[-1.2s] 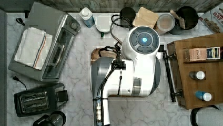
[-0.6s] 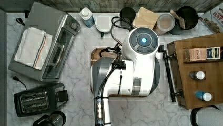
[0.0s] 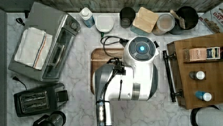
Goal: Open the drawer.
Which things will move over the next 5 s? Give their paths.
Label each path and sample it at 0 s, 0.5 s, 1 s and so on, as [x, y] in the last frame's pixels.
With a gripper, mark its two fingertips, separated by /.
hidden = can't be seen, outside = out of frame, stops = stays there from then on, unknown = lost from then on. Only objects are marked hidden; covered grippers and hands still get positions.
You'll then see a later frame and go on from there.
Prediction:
gripper: [140, 67]/[122, 63] [148, 74]/[131, 73] [164, 77]/[147, 78] [171, 72]/[154, 75] [173, 70]/[157, 74] [176, 72]/[160, 75] [178, 75]/[163, 78] [177, 76]/[162, 79] [179, 72]/[164, 74] [176, 73]/[161, 74] [172, 73]/[158, 74]

